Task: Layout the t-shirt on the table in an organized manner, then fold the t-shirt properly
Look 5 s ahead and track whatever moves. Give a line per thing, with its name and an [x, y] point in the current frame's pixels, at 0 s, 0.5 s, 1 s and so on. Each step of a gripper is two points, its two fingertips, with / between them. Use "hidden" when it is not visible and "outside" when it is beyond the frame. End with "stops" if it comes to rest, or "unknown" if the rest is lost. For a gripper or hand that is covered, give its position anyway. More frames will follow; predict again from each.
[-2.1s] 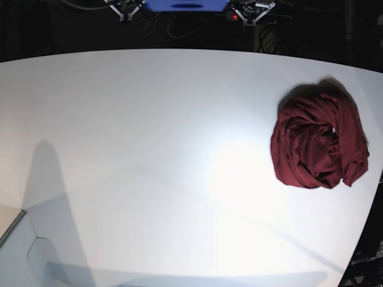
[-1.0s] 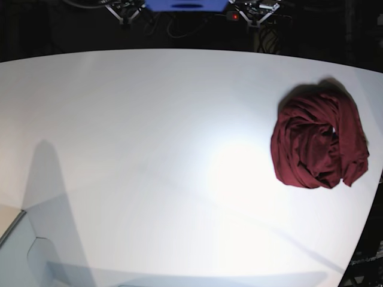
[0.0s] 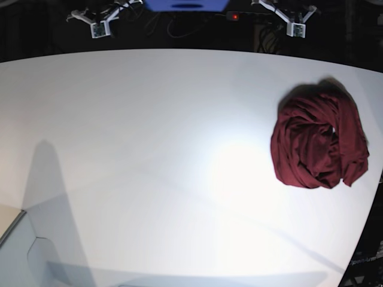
dark red t-shirt: [319, 140] [319, 140] [319, 140] [319, 140] [319, 140] [319, 140] [319, 140] [319, 141] [320, 142] [323, 167] [338, 202]
robot's left gripper: [273, 29]/[273, 29] [288, 36]/[288, 36] [318, 77]/[318, 77] [381, 109]/[372, 116] outside outside/[372, 169] [375, 141]/[359, 160] [364, 145]/[358, 153] [373, 173]/[372, 173] outside outside
robot's right gripper: [116, 37]/[115, 37] [115, 62]/[114, 62] [128, 109]/[127, 109] [166, 126]/[150, 131] [166, 120]/[150, 125] [166, 115]/[150, 120] [161, 116]/[145, 121] [156, 113]/[141, 117] [155, 114]/[139, 118] [141, 118]/[126, 122] [116, 118]/[101, 120]

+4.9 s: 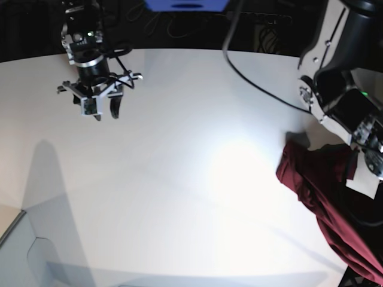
dark red t-shirt: [338, 199] [335, 213] [258, 199] [215, 190] [211, 188] [211, 188] [211, 188] [211, 188] [211, 188] [228, 169] [236, 159]
robot's left gripper: outside outside [165, 253]/[164, 252] [139, 179]/[126, 172] [208, 199]/[189, 194] [259, 176]/[242, 175] [250, 172]/[234, 172] [244, 178]/[229, 178] [252, 183]/[251, 183] [294, 98]/[293, 98] [315, 72]/[314, 72]
robot's right gripper: [118, 118]/[103, 120] [116, 114]/[101, 116] [100, 114]/[85, 114] [64, 119]/[50, 118] [64, 132]/[49, 130] [83, 128]/[69, 127] [83, 129]/[69, 128] [84, 126]/[70, 125] [82, 135]/[68, 134] [76, 168]/[62, 166] [104, 184]/[90, 184]

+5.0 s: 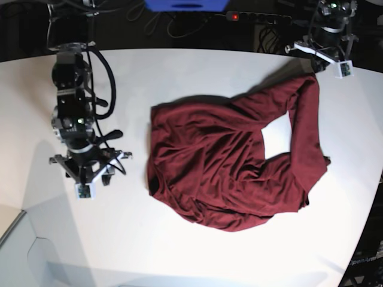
dark red t-shirt: [236, 159] [236, 158] [236, 158] [234, 158] [191, 160] [185, 160] [185, 160] [185, 160] [185, 160] [179, 160] [199, 149]
robot's left gripper: [315, 72]/[314, 72] [342, 96]/[328, 102] [347, 130]/[335, 138] [320, 122]/[308, 130] [321, 106]/[310, 113] [320, 158]/[306, 165] [274, 190]/[260, 196] [273, 181]/[259, 186] [265, 176]/[265, 176] [292, 182]/[291, 182] [308, 124]/[306, 124]
robot's right gripper: [104, 184]/[90, 184] [153, 193]/[126, 196] [151, 183]/[136, 185] [129, 185]/[128, 185] [61, 199]/[61, 199] [50, 197]/[42, 192] [53, 189]/[40, 183] [53, 187]/[40, 181] [53, 187]/[39, 181] [50, 187]/[37, 181] [57, 182]/[44, 176]

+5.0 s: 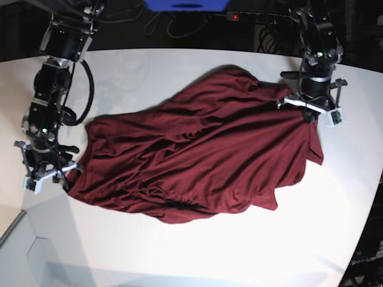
dark red t-shirt: [199, 149] [200, 149] [200, 149] [201, 149] [203, 149] [206, 146] [209, 144] [216, 142] [226, 140] [233, 139] [233, 139]
robot's left gripper: [308, 124]/[306, 124] [338, 119]/[324, 125] [332, 145]/[320, 153] [318, 149]/[318, 150] [372, 114]/[371, 114] [360, 98]/[351, 107] [317, 129]/[307, 136] [310, 131]/[306, 134] [372, 148]/[371, 148] [363, 125]/[356, 135] [353, 163]/[342, 176]
robot's right gripper: [57, 182]/[44, 176] [59, 181]/[45, 175] [58, 181]/[45, 175] [57, 181]/[44, 175] [56, 182]/[43, 176] [62, 180]/[49, 174] [61, 179]/[48, 173] [57, 180]/[44, 174] [58, 181]/[45, 175] [65, 175]/[52, 170] [131, 174]/[116, 176]

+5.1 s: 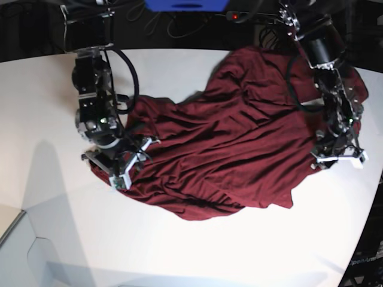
dark red t-shirt: [233, 139] [232, 138] [222, 136] [211, 133] [209, 133] [209, 133] [209, 133] [211, 135] stops
robot's left gripper: [334, 159]/[323, 171] [316, 166]/[304, 176] [342, 132]/[330, 141] [315, 178]/[301, 188] [298, 176]/[284, 185] [293, 189]/[280, 199] [291, 190]/[290, 190] [304, 232]/[303, 233] [314, 275]/[314, 276] [328, 285]/[328, 286] [329, 246]/[318, 254]
robot's right gripper: [139, 170]/[124, 172] [129, 151]/[115, 154] [91, 159]/[78, 160] [99, 172]/[84, 173] [98, 169]/[83, 170] [98, 168]/[84, 169] [96, 166]/[81, 167] [96, 165]/[81, 165] stops

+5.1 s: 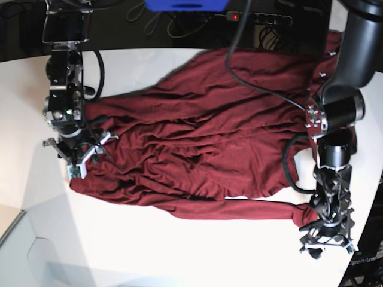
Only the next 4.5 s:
robot's left gripper: [333, 245]/[315, 259] [324, 195]/[302, 208] [305, 176]/[284, 188] [294, 184]/[293, 185] [312, 234]/[311, 235] [276, 201]/[275, 201] [244, 165]/[243, 164] [249, 159]/[233, 151] [265, 145]/[249, 142] [262, 128]/[247, 126]

